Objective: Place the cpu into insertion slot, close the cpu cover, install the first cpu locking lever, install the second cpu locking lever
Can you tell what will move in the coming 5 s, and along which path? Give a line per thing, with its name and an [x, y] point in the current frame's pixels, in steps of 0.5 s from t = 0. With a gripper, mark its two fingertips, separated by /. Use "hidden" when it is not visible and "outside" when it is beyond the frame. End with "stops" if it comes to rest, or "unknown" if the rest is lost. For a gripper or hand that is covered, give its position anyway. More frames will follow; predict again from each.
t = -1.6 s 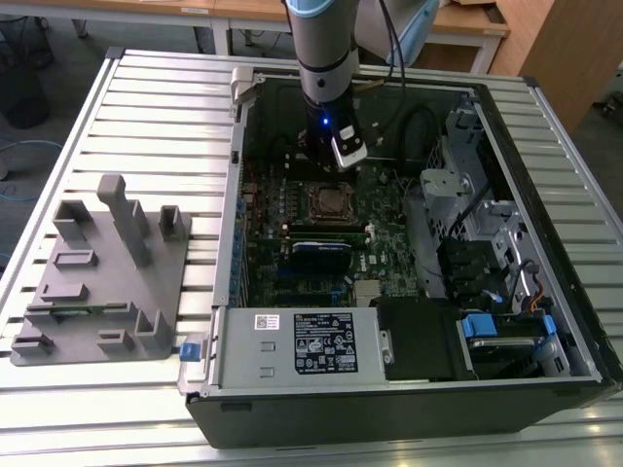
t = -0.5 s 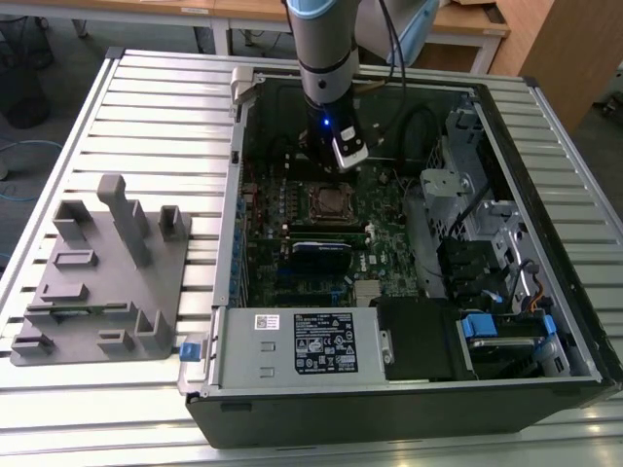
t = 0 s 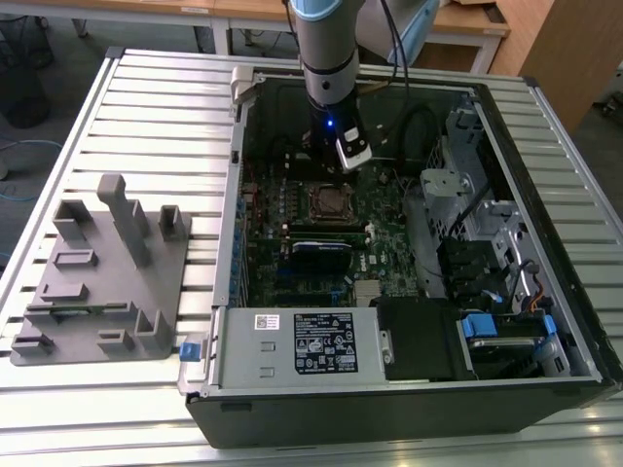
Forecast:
black robot gripper: [336, 186]/[341, 184] [337, 186]/[341, 184] [336, 183]/[341, 181] [336, 179]/[341, 177] [336, 173]/[341, 171] [336, 172]/[341, 170] [334, 173]/[338, 171] [329, 175]/[334, 174] [324, 177]/[329, 176] stops

